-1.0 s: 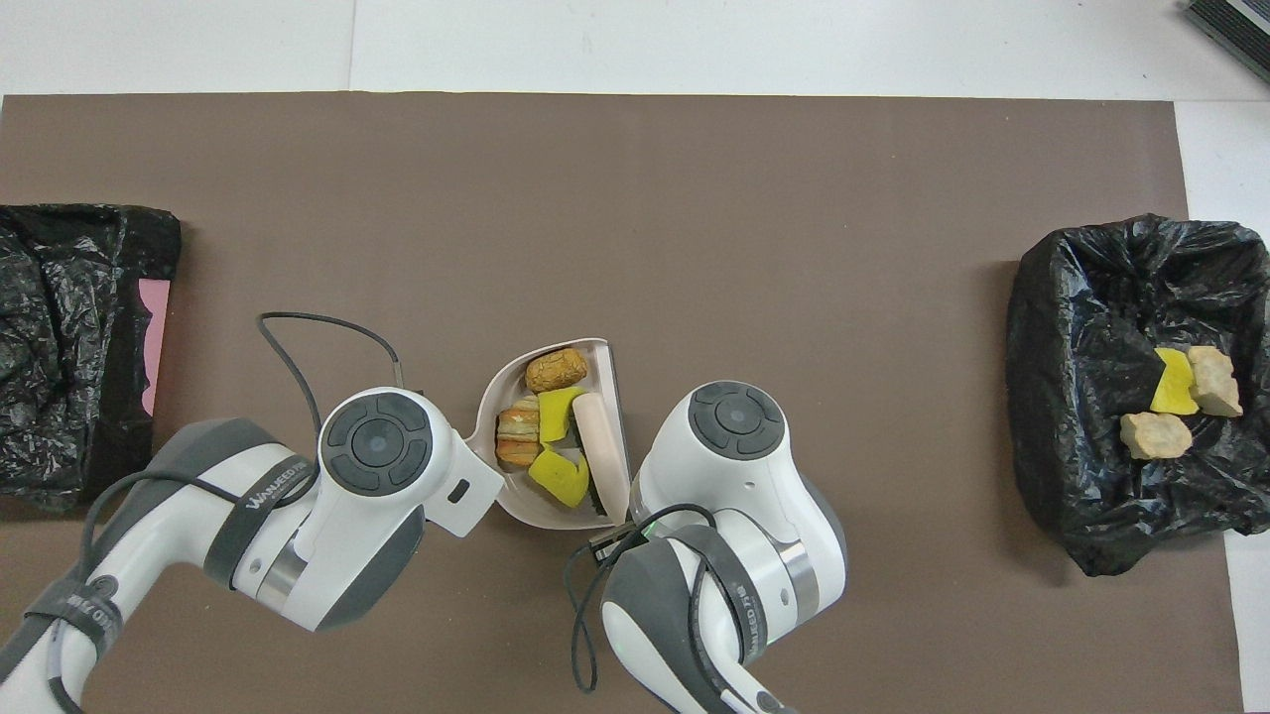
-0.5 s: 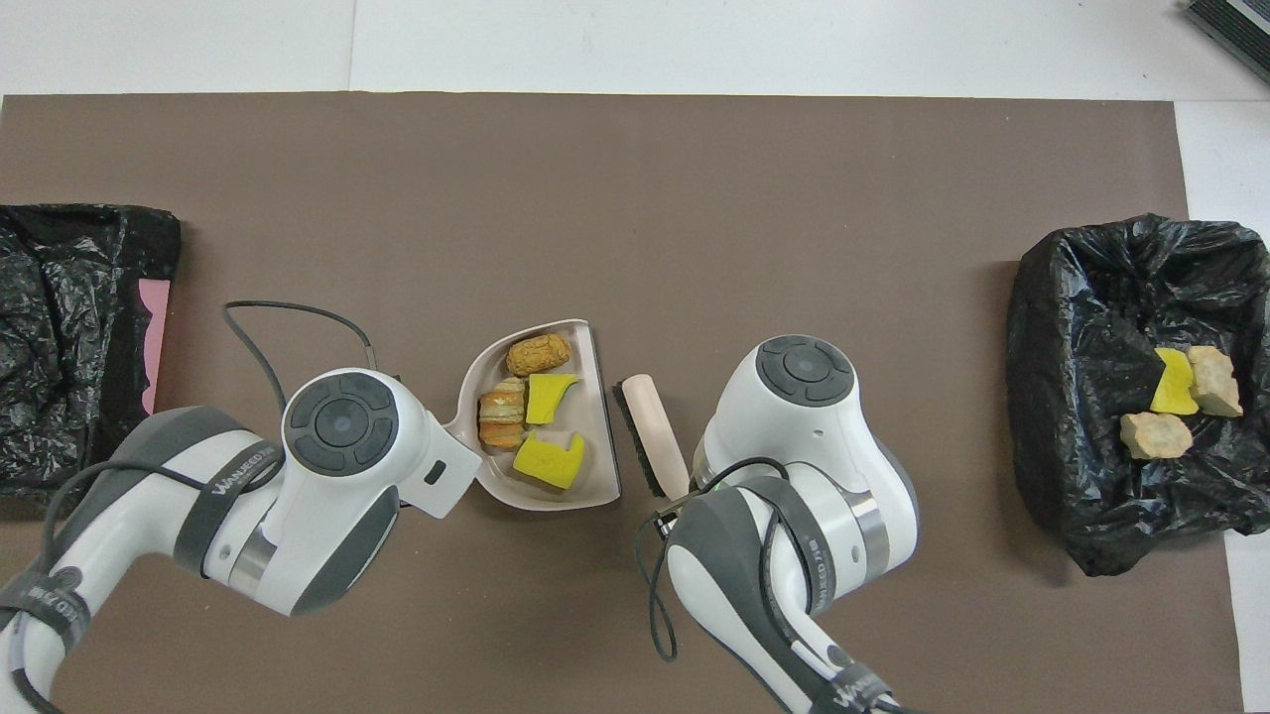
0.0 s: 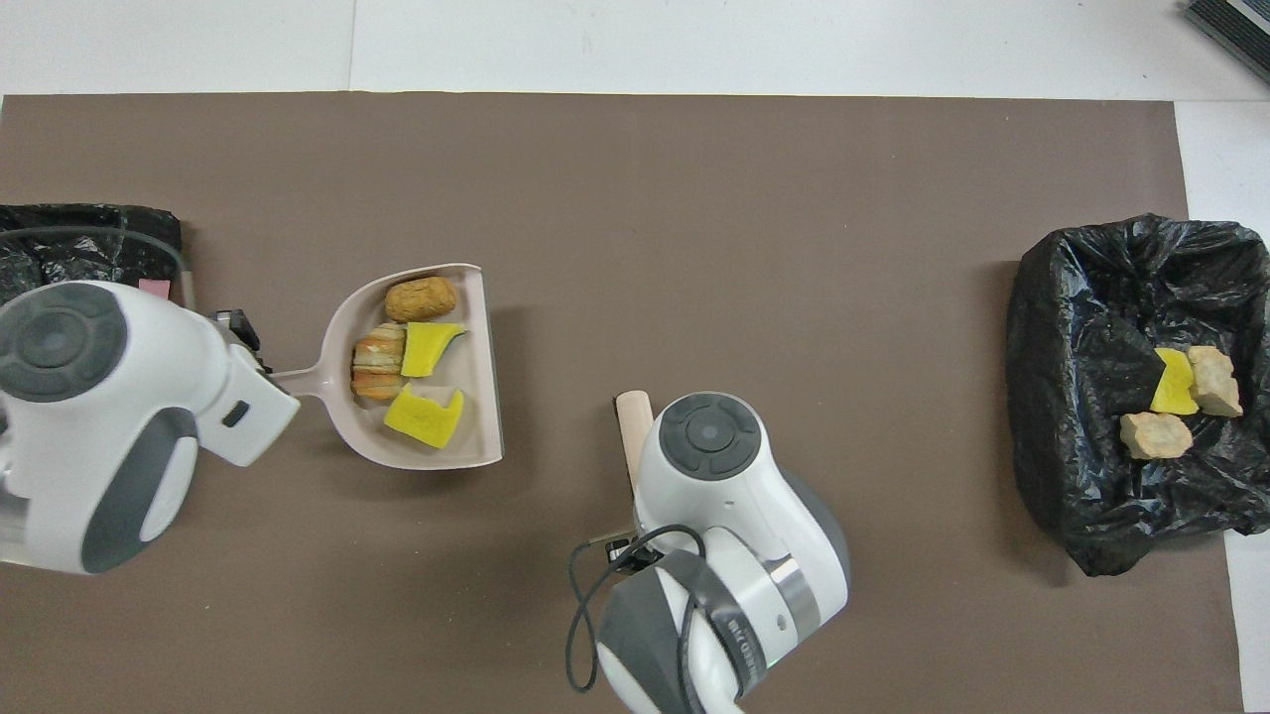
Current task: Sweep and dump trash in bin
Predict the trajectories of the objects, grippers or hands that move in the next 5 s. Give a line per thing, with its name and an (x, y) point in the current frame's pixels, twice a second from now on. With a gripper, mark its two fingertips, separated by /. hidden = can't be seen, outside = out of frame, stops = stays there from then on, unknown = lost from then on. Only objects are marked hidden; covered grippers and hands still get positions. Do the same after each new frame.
beige dustpan: (401, 369) (179, 361) (27, 365) (0, 373) hidden hidden hidden (0, 369) (62, 350) (181, 313) (252, 299)
beige hand brush: (649, 518) (585, 581) stops
brown oval nugget: (421, 298) (206, 280) (32, 280) hidden hidden hidden (3, 300) hidden hidden hidden hidden
striped bread roll: (379, 363) (159, 355) (0, 361) hidden hidden hidden (11, 406) hidden hidden (10, 411) hidden
yellow-green sponge wedge: (431, 347) (216, 339) (50, 341) hidden hidden hidden (57, 386) (55, 387) (55, 387) (55, 387) hidden
notched yellow sponge piece: (425, 416) (210, 416) (37, 420) (0, 416) hidden hidden hidden (5, 455) stops
robot's left gripper: (278, 403)/(275, 377) outside outside outside outside outside outside outside outside (144, 416)/(117, 399) (356, 397)/(327, 388)
robot's right gripper: (683, 553)/(663, 559) (609, 634)/(588, 637) (603, 627)/(580, 628) (635, 583)/(557, 583) (749, 486)/(660, 491) (913, 371)/(825, 387) (1066, 333)/(973, 338) (1157, 331)/(1057, 328) (1186, 355)/(1082, 350) stops

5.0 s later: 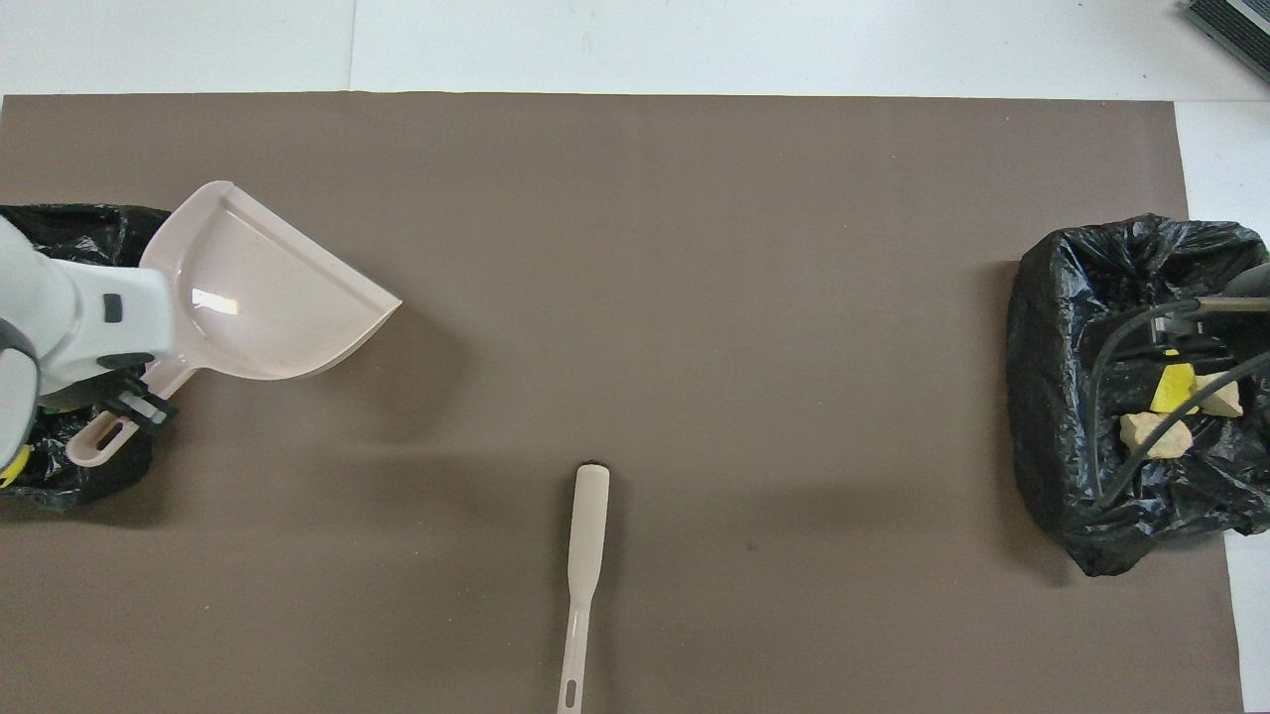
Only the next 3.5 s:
beige dustpan: (248, 299) (530, 273) (575, 273) stops
robot's left gripper: (353, 397)/(323, 388) (545, 377)/(519, 376) (606, 362)/(582, 363) (607, 342)/(540, 349) (479, 317)/(398, 321) (238, 339)/(139, 328) (102, 349)/outside (107, 338)/outside

